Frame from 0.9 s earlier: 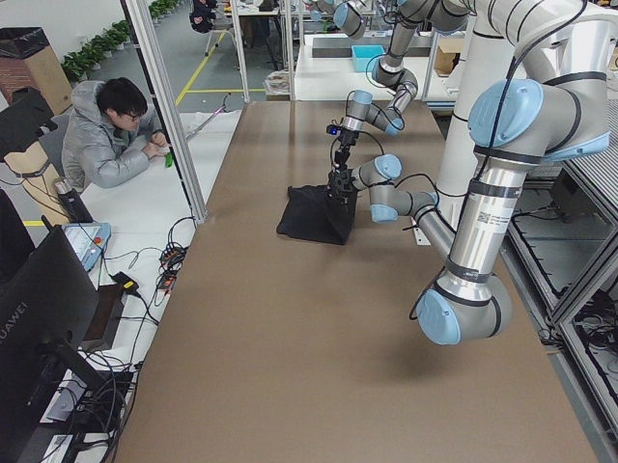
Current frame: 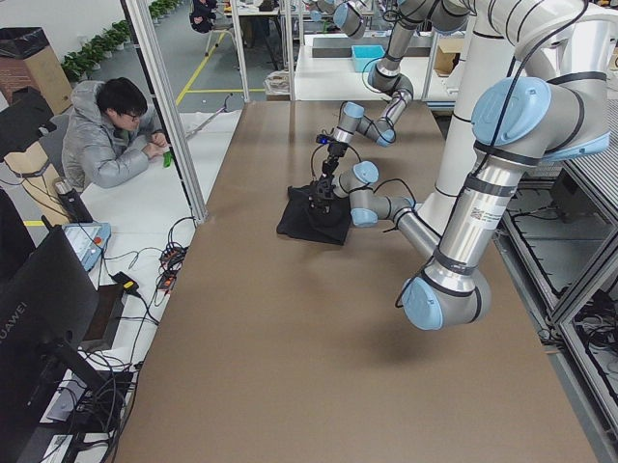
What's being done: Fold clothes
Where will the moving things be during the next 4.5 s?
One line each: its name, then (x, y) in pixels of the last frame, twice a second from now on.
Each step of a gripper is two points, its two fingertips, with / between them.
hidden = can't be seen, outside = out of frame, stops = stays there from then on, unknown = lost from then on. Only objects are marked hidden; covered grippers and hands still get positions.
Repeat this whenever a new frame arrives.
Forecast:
left gripper: (323, 212)/(326, 213) (313, 216)/(320, 215) (303, 222)/(312, 219) (289, 238)/(299, 238) (287, 241)/(298, 242) (286, 244)/(297, 246) (285, 248)/(296, 251) (284, 253)/(294, 256) (282, 280)/(294, 282) (281, 339)/(294, 339)
right gripper: (322, 180)/(324, 181) (318, 177)/(324, 178) (316, 176)/(325, 177) (320, 185)/(326, 187) (309, 187)/(315, 189) (298, 190)/(303, 192) (290, 183)/(295, 184) (286, 169)/(290, 168) (288, 154)/(292, 152) (299, 137)/(303, 134)

